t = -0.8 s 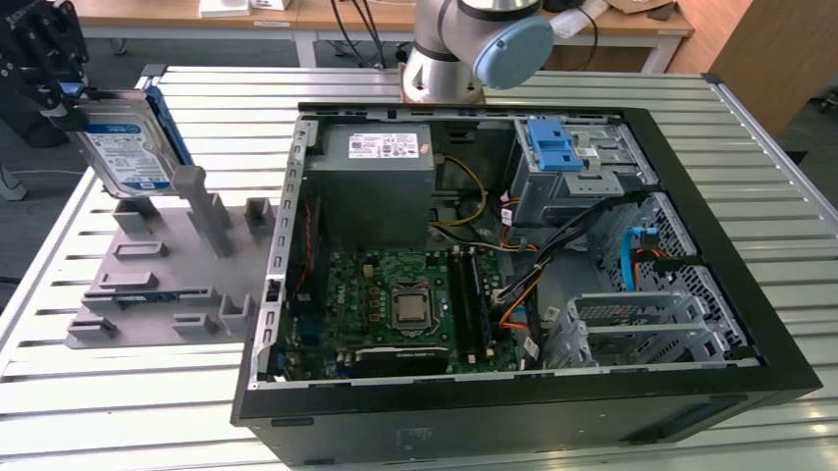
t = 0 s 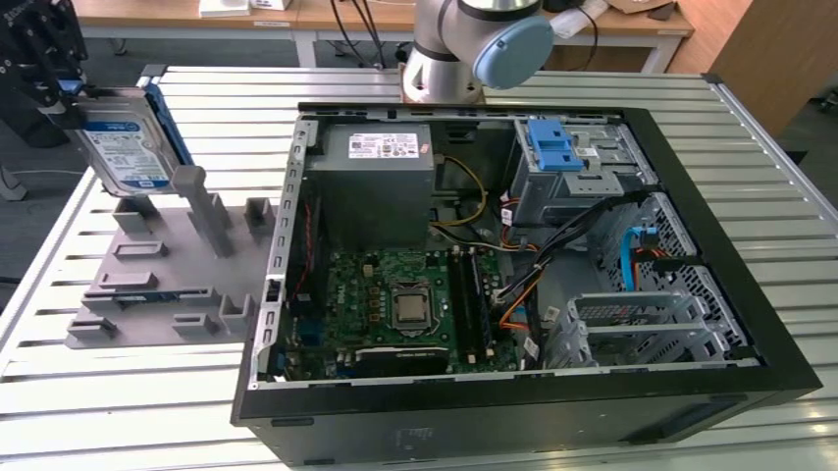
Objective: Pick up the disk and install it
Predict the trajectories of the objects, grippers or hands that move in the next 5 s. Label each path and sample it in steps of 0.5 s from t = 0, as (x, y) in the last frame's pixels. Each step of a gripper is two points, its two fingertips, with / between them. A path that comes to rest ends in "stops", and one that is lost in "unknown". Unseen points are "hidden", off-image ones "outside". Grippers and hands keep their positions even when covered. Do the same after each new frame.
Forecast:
gripper: (86, 113)/(75, 129) (86, 112)/(75, 128) (85, 110)/(74, 126) (84, 109)/(73, 125) (83, 108)/(72, 124) (82, 106)/(71, 122) (80, 102)/(69, 118) (80, 102)/(69, 118) stops

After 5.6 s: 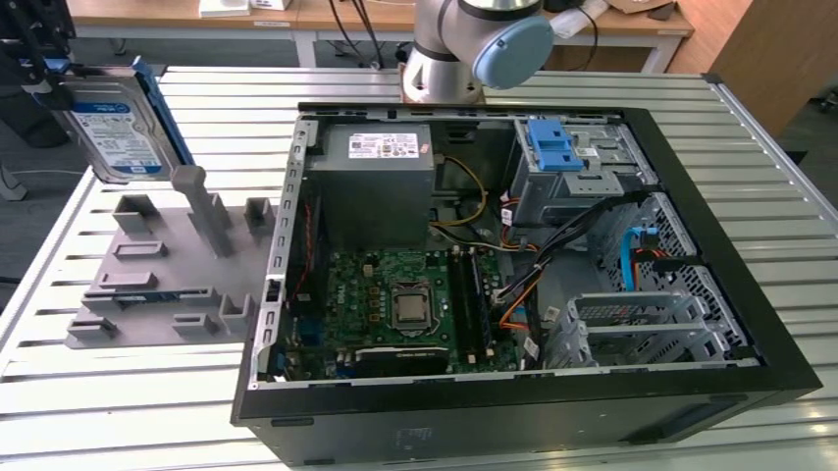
hard disk in blue caddy: (117, 122) (115, 118) (113, 115) (112, 112) (110, 109) (108, 106) (106, 103) (105, 100) (102, 94) (100, 90) (98, 88)
gripper: (75, 94)/(63, 110) (73, 91)/(61, 107) (71, 87)/(59, 103) (68, 84)/(56, 99) (66, 80)/(53, 96) (63, 76)/(51, 92) (61, 73)/(48, 88) (59, 69)/(46, 85) (55, 63)/(42, 79) (52, 59)/(38, 74) (49, 54)/(35, 69)

